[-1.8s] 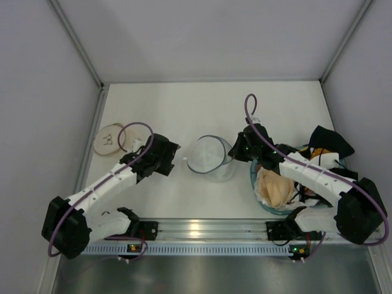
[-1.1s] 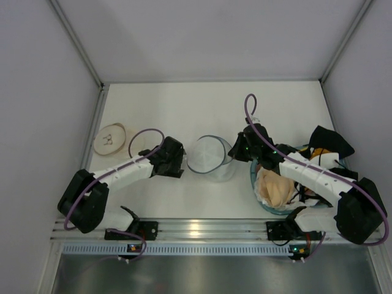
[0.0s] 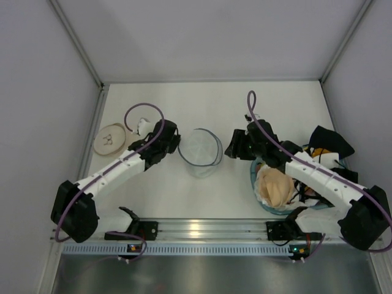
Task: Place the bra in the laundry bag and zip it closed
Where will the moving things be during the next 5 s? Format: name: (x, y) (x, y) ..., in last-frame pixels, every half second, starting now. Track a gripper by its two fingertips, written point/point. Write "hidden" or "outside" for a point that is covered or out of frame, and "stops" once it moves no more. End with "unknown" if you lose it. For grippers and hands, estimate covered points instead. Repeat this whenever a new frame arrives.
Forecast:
white mesh laundry bag with blue rim: (200, 152) (195, 151) (194, 149) (194, 151) (194, 153) (195, 154) (194, 154) (193, 153) stops
robot's left gripper: (178, 138)/(178, 138) (176, 134)/(176, 134) (194, 122)/(194, 122) (198, 125)/(198, 125) (196, 128)/(196, 128) (195, 126)/(195, 126) stops
robot's right gripper: (226, 152)/(236, 153) (220, 143)/(230, 142) (225, 135)/(235, 135) (216, 136)/(224, 138) (213, 141)/(220, 146) (211, 136)/(215, 140) (212, 141)/(212, 142) (212, 139)/(217, 144) (210, 134)/(216, 143) (209, 139)/(212, 144) (211, 140)/(213, 142)

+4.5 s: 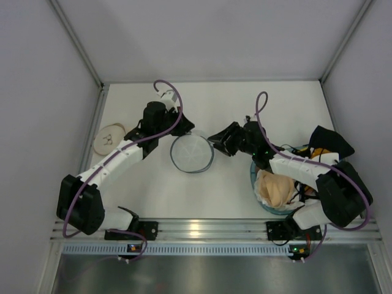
robot's right gripper: (209, 139)/(212, 144) (211, 140)/(213, 142) (211, 139)/(216, 146) (209, 141)/(213, 146) (211, 142)/(211, 143) (210, 140)/(215, 147) (210, 143)/(213, 146) (209, 145)/(214, 151) (208, 147)/(213, 153) (206, 143)/(211, 153) (206, 143)/(210, 150)

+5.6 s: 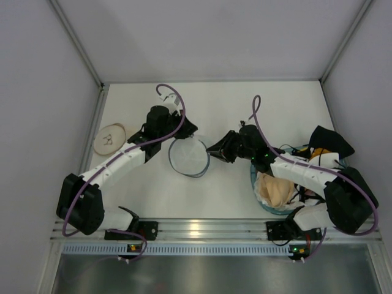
white mesh laundry bag with blue rim: (190, 156) (194, 160) (198, 164) (200, 169) (198, 170) (196, 170) (197, 167) (198, 161) (197, 154) (193, 156) (194, 163)
robot's left gripper: (197, 128)/(197, 128) (195, 128)/(195, 128) (183, 133)/(183, 133) (181, 148)/(181, 148) (167, 158)/(175, 157) (181, 127)/(197, 136) (196, 141)/(203, 156) (205, 152)/(207, 157) (203, 148)/(203, 148) (195, 145)/(195, 145) (200, 161)/(200, 161)
robot's right gripper: (207, 150)/(209, 152) (210, 148)/(210, 148) (216, 144)/(216, 144) (218, 152)/(218, 152) (222, 153)/(222, 153) (217, 151)/(217, 151) (213, 149)/(213, 149) (213, 150)/(213, 150) (224, 141)/(224, 141) (228, 144)/(233, 145) (213, 142)/(222, 146)

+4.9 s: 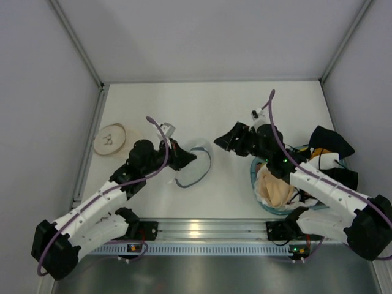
white mesh laundry bag with blue rim: (194, 162) (196, 166) (197, 166) (197, 166) (196, 165) (196, 164) (196, 161) (202, 166) (204, 165) (204, 168) (216, 173)
robot's left gripper: (196, 156)/(196, 156) (201, 161)/(201, 161) (202, 159)/(202, 159) (202, 159)/(202, 159) (201, 158)/(202, 158) (202, 158)/(202, 158) (200, 155)/(200, 155) (190, 152)/(196, 155) (190, 131)/(205, 146) (206, 139)/(214, 155) (216, 155)/(216, 155)
robot's right gripper: (216, 140)/(226, 144) (210, 147)/(217, 152) (210, 151)/(216, 157) (209, 146)/(212, 152) (209, 148)/(212, 154) (209, 149)/(210, 150) (212, 148)/(212, 148) (223, 155)/(223, 155) (225, 155)/(225, 155) (224, 155)/(224, 155) (227, 149)/(227, 149)

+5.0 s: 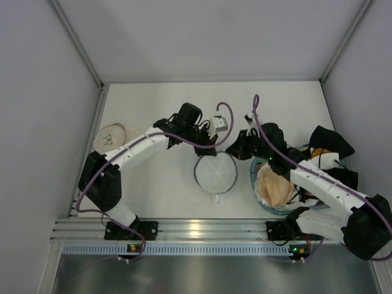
white mesh laundry bag with blue rim: (216, 173) (215, 172) (215, 172) (218, 173) (222, 173) (213, 163) (206, 165) (203, 152) (204, 129) (202, 139) (200, 145)
robot's left gripper: (216, 155)/(217, 155) (194, 145)/(194, 145) (184, 147)/(200, 156) (211, 136)/(221, 152) (219, 154)/(219, 155) (203, 149)/(203, 149) (192, 154)/(192, 154) (191, 142)/(191, 142) (194, 115)/(194, 115) (185, 138)/(188, 136) (153, 124)/(173, 116)
robot's right gripper: (227, 149)/(227, 149) (232, 147)/(232, 147) (231, 152)/(231, 152) (227, 150)/(227, 150) (228, 147)/(228, 147) (234, 144)/(234, 144) (231, 149)/(232, 149) (227, 139)/(245, 139) (250, 119)/(272, 122) (256, 130)/(277, 132) (253, 127)/(275, 127)

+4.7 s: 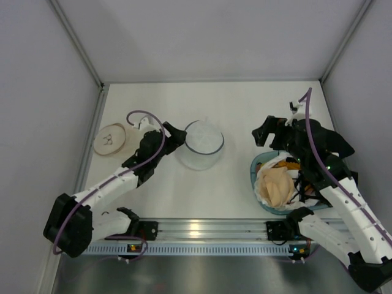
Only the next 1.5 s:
robot's left gripper: (172, 141)/(185, 132) (135, 127)/(157, 120) (125, 157)/(146, 152) (126, 158)/(147, 153)
robot's right gripper: (254, 131)/(275, 132) (257, 119)/(279, 119) (260, 143)/(279, 142) (257, 142)/(276, 140)

